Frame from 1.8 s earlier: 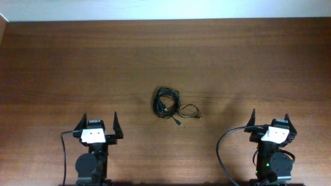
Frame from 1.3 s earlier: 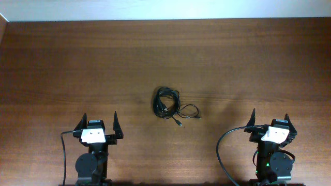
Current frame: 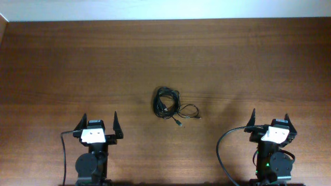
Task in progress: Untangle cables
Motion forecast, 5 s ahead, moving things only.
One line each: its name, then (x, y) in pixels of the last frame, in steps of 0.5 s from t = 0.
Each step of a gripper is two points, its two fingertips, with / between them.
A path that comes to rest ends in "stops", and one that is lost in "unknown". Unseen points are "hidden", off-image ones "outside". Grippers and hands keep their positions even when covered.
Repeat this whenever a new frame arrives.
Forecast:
robot's left gripper: (87, 114)/(115, 112) (87, 114)/(115, 112) (87, 114)/(115, 112) (87, 114)/(115, 112) (86, 111)/(115, 110) (81, 106)/(114, 110) (116, 103)/(129, 104) (126, 100)/(149, 98) (133, 102)/(156, 99) (134, 96)/(155, 92) (141, 102)/(159, 99)

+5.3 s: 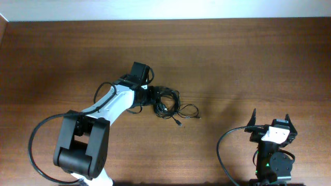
tangled black cable bundle: (170, 104) (170, 104) (169, 104) (162, 107) (159, 108) stops
robot's left gripper: (140, 101)/(159, 98) (136, 99)/(157, 96) (135, 102)/(157, 99) (148, 99)/(148, 99) (144, 104)/(149, 104) (152, 107)/(152, 107) (152, 100)/(158, 100) (157, 101)/(157, 101) (149, 99)/(166, 100) (148, 106)/(164, 106) (147, 104)/(167, 105)

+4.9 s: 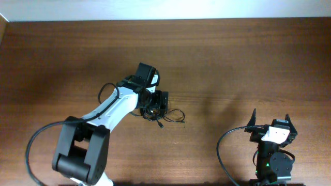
tangled black cable bundle: (158, 109) (156, 109) (156, 109) (156, 109) (155, 109) (153, 109) (153, 108) (153, 108) (154, 108) (157, 107) (160, 102)
robot's left gripper: (146, 103)/(167, 104) (146, 101)/(168, 102) (143, 96)/(165, 96) (155, 103)/(156, 103) (143, 105)/(165, 106) (141, 106)/(164, 107) (154, 103)/(154, 103) (132, 92)/(150, 90) (139, 95)/(146, 94) (145, 97)/(145, 97) (153, 88)/(153, 88)
robot's right gripper: (255, 110)/(285, 115) (255, 110)/(285, 115) (255, 110)/(285, 115) (255, 110)/(285, 115) (255, 110)/(285, 115) (255, 110)/(285, 115) (255, 110)/(285, 115) (245, 111)/(274, 112) (238, 106)/(264, 106) (214, 108)/(224, 109) (185, 109)/(194, 111)

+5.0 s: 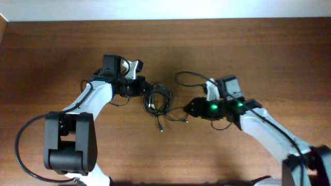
tangled black cable bundle: (160, 102) (163, 104) (177, 108) (186, 110) (189, 111) (188, 109) (186, 106) (185, 104) (187, 106) (189, 106) (190, 106)
robot's left gripper: (153, 88)/(153, 88) (160, 88)/(160, 88) (145, 90)/(147, 89) (162, 93)/(167, 93) (173, 102)/(178, 102) (175, 102)/(179, 102) (177, 99)/(177, 99) (153, 97)/(162, 94) (167, 102)/(178, 101) (157, 94)/(177, 94) (173, 104)/(196, 107)
robot's right gripper: (185, 109)/(194, 111) (170, 104)/(171, 104) (190, 106)/(190, 106) (193, 108)/(204, 110) (192, 109)/(200, 111) (192, 108)/(200, 111) (194, 110)/(198, 111) (196, 111)/(197, 111) (203, 100)/(220, 105) (205, 97)/(226, 103) (206, 97)/(227, 103)

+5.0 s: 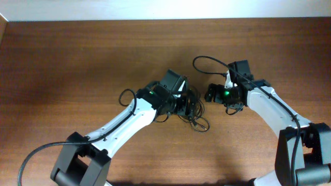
tangled black cable bundle: (190, 106) (190, 107) (188, 108) (175, 102) (171, 104) (166, 104) (166, 104) (165, 99) (160, 91) (158, 92) (158, 92)
robot's left gripper: (173, 104)/(196, 107) (177, 114)/(189, 115) (185, 115)/(185, 115) (163, 97)/(171, 99) (148, 95)/(163, 97) (165, 93)/(174, 96) (171, 103)/(183, 112) (175, 109)/(175, 109) (169, 92)/(169, 92) (165, 88)/(165, 88) (164, 88)/(164, 88)
robot's right gripper: (206, 97)/(227, 103) (215, 97)/(236, 106) (204, 100)/(224, 108) (193, 106)/(204, 111) (188, 98)/(188, 98) (176, 98)/(184, 103) (211, 107)/(221, 115) (212, 109)/(222, 117) (194, 106)/(197, 109) (163, 97)/(166, 96) (163, 86)/(169, 86)

